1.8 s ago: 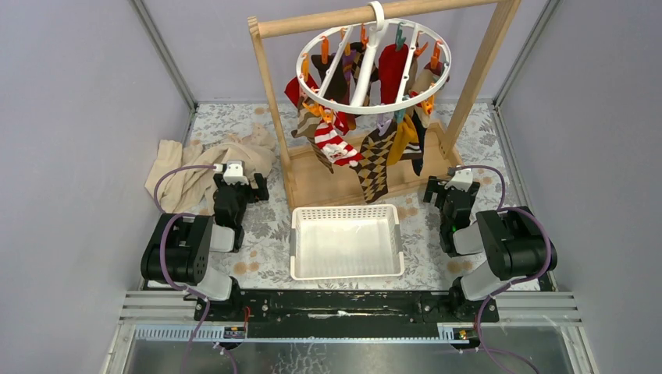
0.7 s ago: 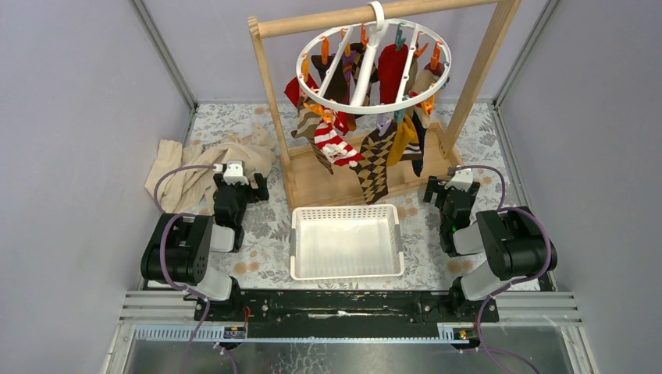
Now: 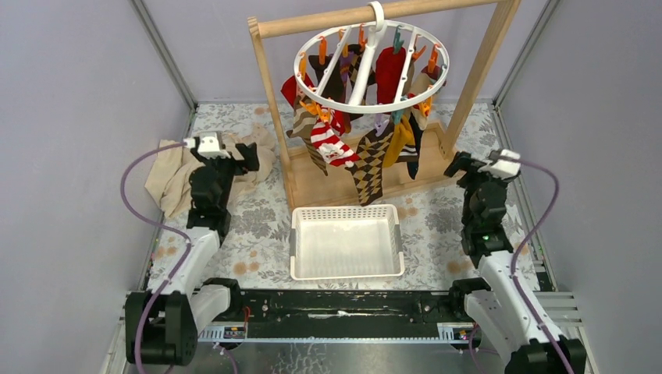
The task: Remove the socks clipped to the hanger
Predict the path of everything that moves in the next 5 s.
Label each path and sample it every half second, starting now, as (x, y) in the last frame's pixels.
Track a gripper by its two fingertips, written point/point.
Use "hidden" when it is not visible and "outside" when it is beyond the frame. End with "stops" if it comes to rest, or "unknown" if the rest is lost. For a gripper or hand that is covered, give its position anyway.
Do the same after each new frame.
wooden hanger stand: (379, 116) (379, 116) (379, 116) (379, 116) (379, 115) (376, 111) (372, 105) (367, 98) stops
white round clip hanger: (371, 65) (373, 65) (372, 65) (373, 65) (372, 64) (368, 58) (362, 49) (356, 41) stops
navy sock with beige and red cuff: (416, 143) (418, 141) (417, 142) (418, 141) (417, 141) (411, 137) (404, 128) (396, 120) (393, 122) (390, 124) (387, 124)
beige sock with maroon stripes: (424, 99) (427, 97) (425, 98) (426, 98) (425, 98) (421, 97) (417, 94) (412, 91) (411, 93) stops
robot's left gripper: (225, 143)/(253, 141) (236, 122)/(260, 117) (260, 158)/(276, 152) (279, 165)/(283, 161) (290, 158)/(293, 151) (291, 140)/(294, 133) (289, 121)/(292, 115) (276, 125)/(284, 115) (269, 171)/(287, 157) (293, 208)/(319, 202) (289, 225)/(318, 222)
robot's right gripper: (459, 152)/(490, 163) (454, 149)/(481, 164) (445, 172)/(461, 181) (446, 177)/(455, 181) (445, 177)/(455, 182) (444, 177)/(454, 183) (442, 177)/(454, 183) (440, 179)/(453, 185) (418, 193)/(431, 198) (393, 217)/(408, 219) (390, 236)/(405, 236)

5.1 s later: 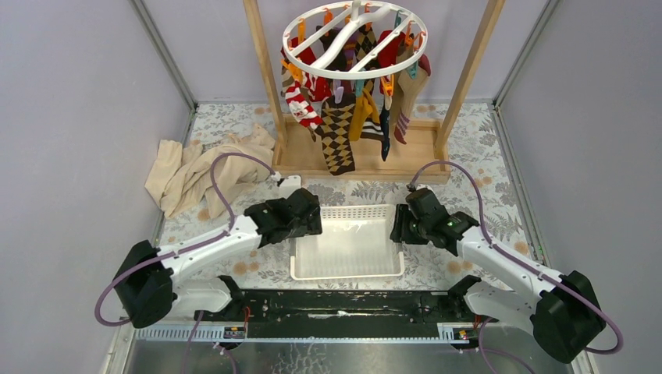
white plastic basket: (346, 242) (354, 237) (354, 229) stops
robot's left gripper: (288, 228)/(316, 225) (295, 231)/(306, 230) (301, 220)/(317, 219) (291, 209)/(321, 206) (286, 201)/(315, 196) (303, 195)/(331, 191) (307, 195)/(334, 190) (308, 200)/(334, 195) (305, 207)/(332, 201) (305, 208)/(332, 202) (310, 207)/(337, 201)
robot's right gripper: (391, 236)/(405, 237) (400, 231)/(404, 231) (396, 224)/(409, 225) (388, 209)/(415, 210) (385, 203)/(411, 201) (386, 173)/(408, 171) (376, 164)/(396, 161) (372, 155)/(394, 151) (372, 159)/(396, 156) (367, 144)/(383, 142) (380, 143)/(381, 143)

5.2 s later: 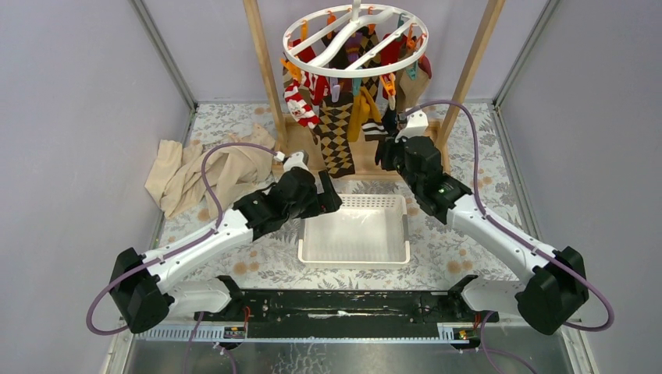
navy sock with beige and red cuff: (390, 120) (383, 139) (380, 145) (380, 144) (379, 143) stops
robot's left gripper: (314, 207)/(340, 201) (326, 195)/(351, 189) (342, 189)/(366, 184) (361, 187)/(385, 185) (364, 182)/(380, 181) (377, 178)/(377, 178) stops
robot's right gripper: (380, 145)/(381, 145) (377, 161)/(377, 161) (371, 166)/(371, 165) (370, 167)/(370, 167) (370, 167)/(370, 167) (369, 168)/(372, 167) (374, 162)/(397, 158) (386, 110)/(411, 106) (374, 87)/(393, 83) (371, 84)/(393, 78) (369, 82)/(387, 78)

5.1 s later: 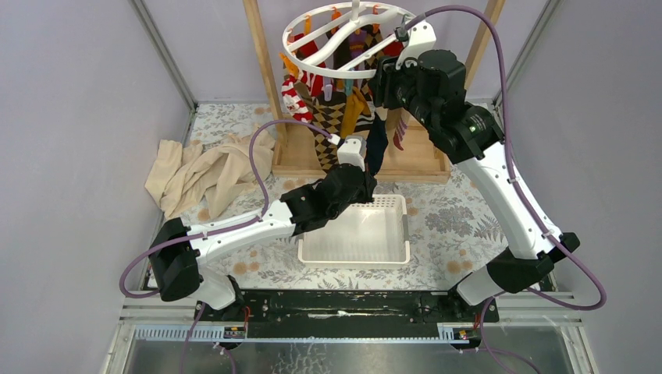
navy sock with beige and red cuff: (376, 139) (380, 148) (371, 175) (366, 198) (363, 218) (356, 225) (348, 230) stops
robot's left gripper: (374, 181)/(374, 181) (373, 182)/(373, 182) (370, 182)/(370, 182) (380, 185)/(380, 185) (367, 218)/(367, 218) (326, 211)/(354, 211) (318, 195)/(346, 195) (311, 195)/(340, 194) (312, 196)/(340, 196) (326, 199)/(355, 200) (356, 190)/(384, 194)
robot's right gripper: (369, 82)/(385, 78) (372, 82)/(380, 80) (363, 91)/(391, 84) (396, 131)/(428, 127) (410, 160)/(441, 157) (399, 174)/(429, 171) (416, 147)/(437, 152) (409, 114)/(426, 119) (407, 105)/(410, 106) (418, 117)/(420, 117) (412, 136)/(414, 136)

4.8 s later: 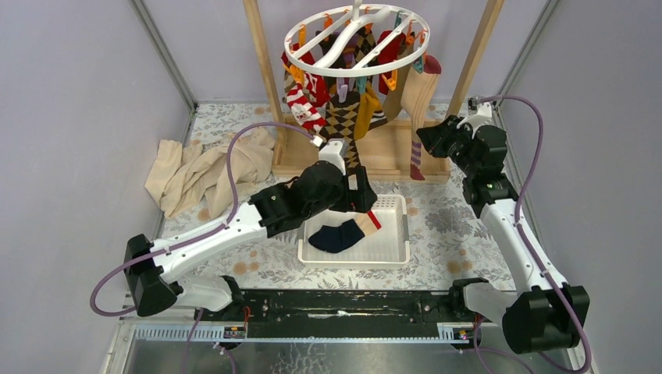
beige sock with maroon stripes: (420, 113) (401, 100) (397, 114) (393, 118) (404, 107) (406, 105) (408, 102) (410, 113) (405, 129) (400, 130) (399, 129)
robot's left gripper: (347, 194)/(375, 196) (364, 184)/(392, 189) (359, 184)/(388, 189) (350, 184)/(379, 189) (346, 184)/(375, 188) (345, 183)/(374, 188) (345, 184)/(374, 189) (351, 187)/(380, 192) (362, 183)/(389, 189) (373, 188)/(399, 197) (377, 180)/(396, 186)
robot's right gripper: (419, 130)/(420, 130) (390, 150)/(391, 150) (392, 144)/(407, 145) (389, 128)/(405, 129) (386, 114)/(397, 115) (395, 115)/(402, 116) (403, 117)/(403, 117) (405, 135)/(405, 135) (399, 149)/(399, 149) (394, 150)/(394, 150) (393, 151)/(393, 151)

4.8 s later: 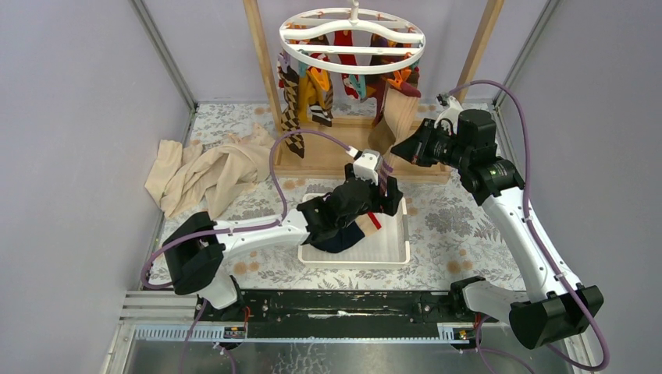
beige sock with maroon stripes: (398, 129) (399, 130) (392, 129) (387, 128) (379, 131) (377, 132) (377, 132) (374, 132) (372, 132) stops
robot's left gripper: (373, 183)/(400, 192) (386, 183)/(386, 183) (381, 185)/(381, 185) (373, 186)/(373, 186) (364, 188)/(364, 188) (367, 181)/(367, 181) (366, 179)/(366, 179) (366, 175)/(366, 175) (364, 176)/(364, 176) stops
robot's right gripper: (393, 149)/(393, 149) (393, 151)/(393, 151) (390, 167)/(412, 170) (403, 178)/(429, 183) (402, 126)/(426, 127) (393, 92)/(411, 89) (392, 77)/(410, 72) (386, 80)/(403, 73) (382, 82)/(397, 76) (382, 78)/(391, 75) (383, 78)/(389, 75)

